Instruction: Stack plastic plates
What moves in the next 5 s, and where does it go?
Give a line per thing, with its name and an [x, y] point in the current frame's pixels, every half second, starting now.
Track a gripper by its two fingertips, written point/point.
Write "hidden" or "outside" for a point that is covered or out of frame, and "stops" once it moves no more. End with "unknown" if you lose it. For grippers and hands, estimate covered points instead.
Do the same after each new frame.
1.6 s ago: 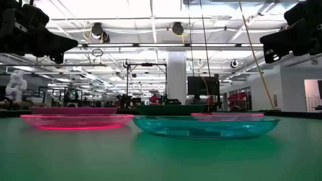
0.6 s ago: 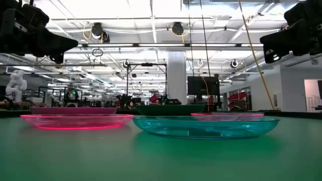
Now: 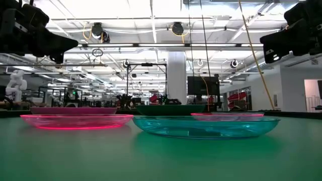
robot's left gripper: [76, 44]/[76, 44] [76, 44]/[76, 44] [76, 44]/[76, 44] [76, 44]/[76, 44] [76, 44]/[76, 44] [77, 41]/[77, 41] [73, 25]/[73, 24] outside outside [99, 28]/[99, 28] [77, 52]/[81, 52]
robot's right gripper: [264, 49]/[263, 49] [264, 49]/[263, 49] [264, 49]/[263, 49] [264, 49]/[263, 49] [264, 49]/[263, 49] [264, 49]/[263, 49] [264, 49]/[263, 49] [264, 49]/[263, 49] [263, 46]/[263, 46] [262, 36]/[261, 36] [262, 34]/[261, 35]

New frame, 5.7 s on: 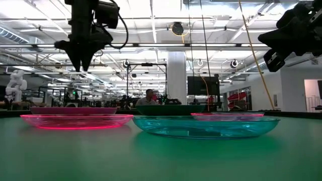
opaque magenta plate: [73, 112] [73, 112] [73, 112] [73, 112] [73, 108] [93, 112] [130, 89] [147, 61] [157, 48] [165, 68] [170, 86]
robot's left gripper: [79, 72]/[86, 71] [60, 91]/[71, 91] [62, 99]/[71, 99] [52, 109]/[62, 109] [64, 113]/[70, 114] [72, 114]/[73, 114] [108, 86]/[108, 86] [125, 62]/[125, 62] [133, 56]/[134, 56] [141, 73]/[141, 73] [148, 90]/[148, 90]
robot's right gripper: [262, 37]/[262, 37] [259, 38]/[259, 38] [255, 41]/[255, 41] [255, 44]/[254, 45] [254, 49]/[254, 50] [254, 50]/[254, 50] [254, 50]/[254, 50] [254, 50]/[254, 50] [254, 40]/[254, 41] [256, 40]/[256, 40] [257, 40]/[256, 41]

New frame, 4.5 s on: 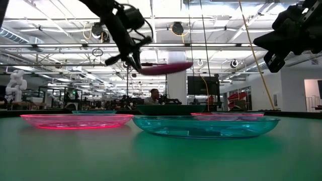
opaque magenta plate: [165, 68] [170, 86] [173, 99] [171, 104] hidden hidden hidden hidden hidden hidden hidden
robot's left gripper: [141, 73]/[141, 73] [148, 90]/[148, 90] [147, 101]/[148, 101] [145, 106]/[146, 105] [145, 105]/[147, 105] [143, 103]/[150, 101] [155, 65]/[161, 62] [170, 39]/[174, 32] [175, 11]/outside [132, 25]/[132, 14] [88, 5]/outside
robot's right gripper: [256, 40]/[256, 40] [257, 40]/[256, 41] [257, 43]/[257, 44] [257, 44]/[257, 44] [257, 44]/[257, 44] [258, 42]/[257, 43] [269, 34]/[269, 34] [265, 14]/[265, 14] [310, 3]/[310, 3] outside outside

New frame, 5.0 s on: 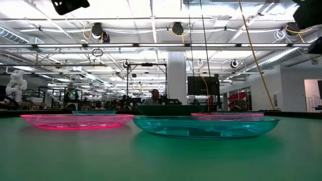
black plate: hidden hidden hidden hidden hidden hidden hidden [306, 39] [244, 16] [193, 29] [175, 58]
robot's left gripper: [88, 6]/outside [79, 14]/[77, 5] [54, 42]/[52, 34] [57, 42]/[55, 31] [61, 42]/[59, 32] [61, 42]/[59, 32] [61, 42]/[58, 32] [64, 42]/[62, 33] [67, 44]/[65, 36] [69, 44]/[67, 37] [76, 52]/[76, 46]
robot's right gripper: outside outside outside outside outside outside outside outside [279, 43]/[280, 43] [220, 49]/[220, 50] [199, 68]/[199, 68]

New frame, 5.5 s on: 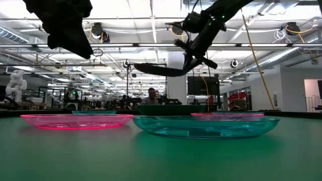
black plate: [160, 70] [164, 89] [168, 102] [170, 103] [169, 103] [166, 103] [166, 104] [169, 104] stops
robot's left gripper: [90, 57]/[92, 53] [91, 59]/[93, 55] [94, 61]/[97, 58] [99, 63]/[102, 59] [100, 63]/[102, 60] [103, 61]/[106, 56] stops
robot's right gripper: [182, 74]/[182, 74] [189, 89]/[189, 89] [191, 101]/[192, 101] [193, 102]/[193, 102] [190, 101]/[190, 101] [188, 105]/[188, 105] [190, 106]/[190, 106] [192, 104]/[193, 104] [191, 104]/[191, 104] [191, 104]/[194, 105] [190, 81]/[195, 83]

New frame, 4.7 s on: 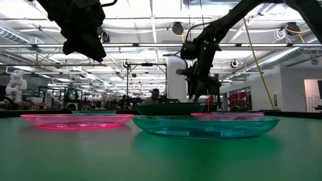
translucent pink plate: [77, 121] [77, 121] [77, 121] [77, 121] [77, 121] [77, 121] [77, 121] [77, 121] [76, 121] [71, 122] [126, 87]
translucent teal plate: [206, 127] [206, 127] [206, 127] [206, 127] [206, 127] [206, 127] [206, 127] [206, 127] [206, 127] [208, 127] [231, 127]
robot's left gripper: [102, 61]/[105, 56] [104, 60]/[108, 56] [87, 59]/[93, 54] [80, 56]/[85, 50] [58, 62]/[65, 53] [63, 68]/[70, 60] [57, 92]/[63, 86] [67, 106]/[72, 101] [63, 122]/[66, 119] [67, 120]/[67, 120] [113, 79]/[113, 79]
robot's right gripper: [190, 99]/[195, 100] [193, 69]/[198, 71] [198, 49]/[203, 53] [216, 43]/[222, 46] [244, 56]/[249, 60] [243, 54]/[247, 58] [245, 53]/[249, 57] [265, 48]/[267, 52] [269, 46]/[272, 50] [265, 47]/[268, 51] [268, 47]/[271, 51]

